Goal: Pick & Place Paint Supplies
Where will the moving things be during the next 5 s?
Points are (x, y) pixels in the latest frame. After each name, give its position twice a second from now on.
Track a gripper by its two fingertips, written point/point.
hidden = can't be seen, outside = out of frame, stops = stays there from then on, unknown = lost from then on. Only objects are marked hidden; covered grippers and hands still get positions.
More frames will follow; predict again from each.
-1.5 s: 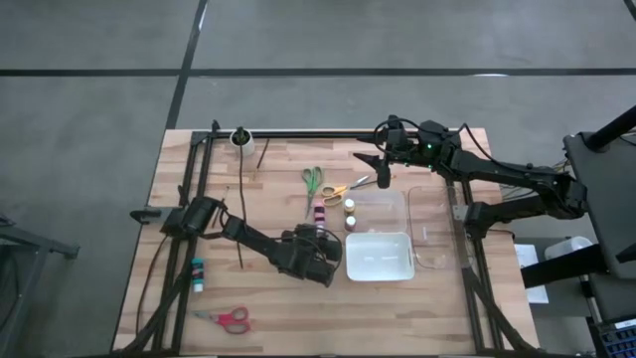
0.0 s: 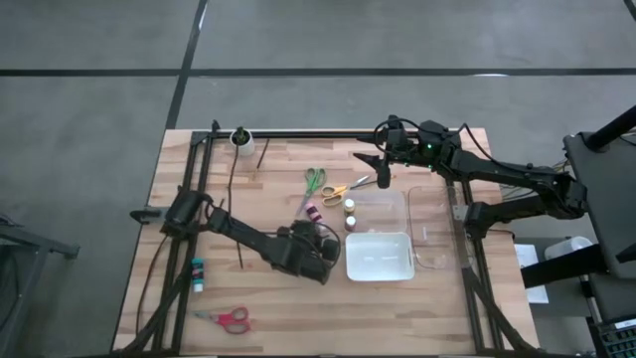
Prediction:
robot's left gripper: (317, 229)/(320, 230) (316, 227)/(327, 227) (309, 224)/(326, 221) (306, 229)/(321, 228) (308, 227)/(322, 227) (309, 230)/(323, 231) (307, 228)/(322, 229) (308, 227)/(320, 228) (311, 227)/(318, 228) (309, 227)/(316, 228) (294, 231)/(302, 229)

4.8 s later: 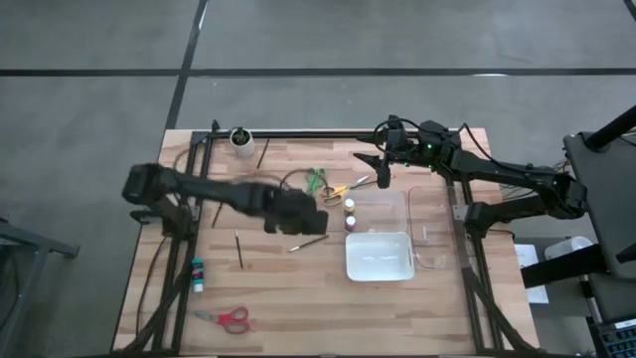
robot's left gripper: (307, 230)/(313, 230) (293, 221)/(300, 218) (297, 223)/(305, 221) (299, 225)/(307, 222) (297, 225)/(308, 221) (299, 221)/(316, 215) (294, 191)/(310, 197) (282, 194)/(298, 204) (250, 164)/(267, 174) (260, 169)/(273, 184) (261, 169)/(273, 184)

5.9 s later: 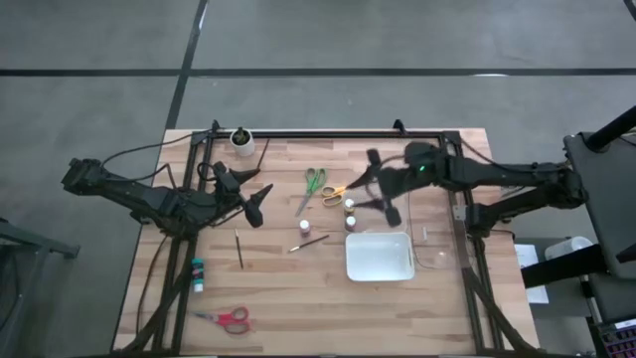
robot's right gripper: (351, 207)/(346, 191) (317, 214)/(316, 200) (307, 224)/(305, 210) (305, 230)/(304, 217) stops

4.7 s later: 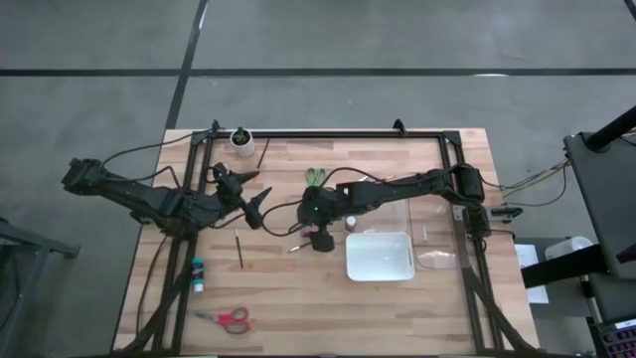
purple paint bottle: (305, 228) (305, 227) (309, 222) (319, 209) (329, 196) (340, 199) (352, 202) (361, 205) stops
robot's right gripper: (304, 235)/(303, 217) (304, 231)/(303, 218) (303, 227)/(302, 221) (305, 218)/(305, 211) (340, 195)/(341, 188) (366, 194)/(368, 189) (363, 200)/(366, 195) (360, 205)/(363, 200) stops

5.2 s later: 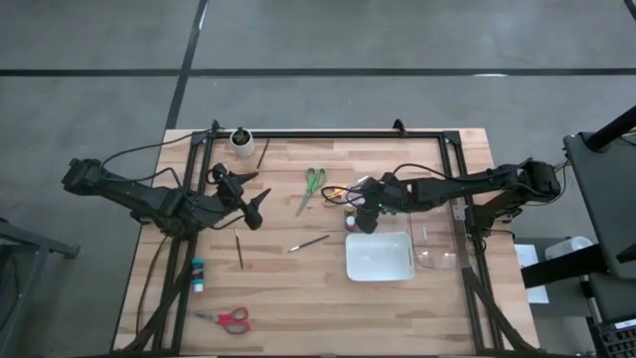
robot's left gripper: (259, 173)/(271, 188) (259, 173)/(271, 188) (259, 173)/(271, 188) (259, 173)/(271, 188) (259, 173)/(271, 188) (259, 173)/(271, 188) (259, 173)/(271, 187) (268, 185)/(277, 200) (278, 187)/(289, 202) (281, 191)/(294, 205) (251, 207)/(268, 214)
robot's right gripper: (358, 206)/(363, 198) (359, 202)/(366, 190) (361, 190)/(365, 174) (369, 199)/(368, 181) stops

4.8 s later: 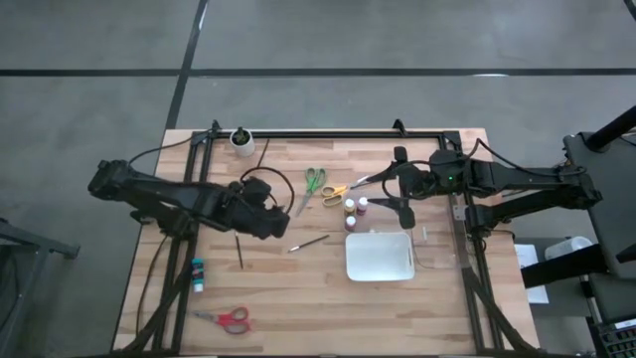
teal paint bottle: (198, 274) (198, 274) (198, 274) (198, 274) (198, 274) (198, 274) (204, 272) (212, 270) hidden (301, 206) (309, 199)
robot's left gripper: (268, 196)/(283, 206) (231, 227)/(250, 231) (204, 270)/(224, 269) (196, 280)/(215, 279) (187, 281)/(206, 279) (188, 279)/(206, 277) (194, 276)/(203, 275) (204, 275)/(213, 274) (239, 249)/(248, 248) (283, 214)/(291, 215) (311, 198)/(319, 201)

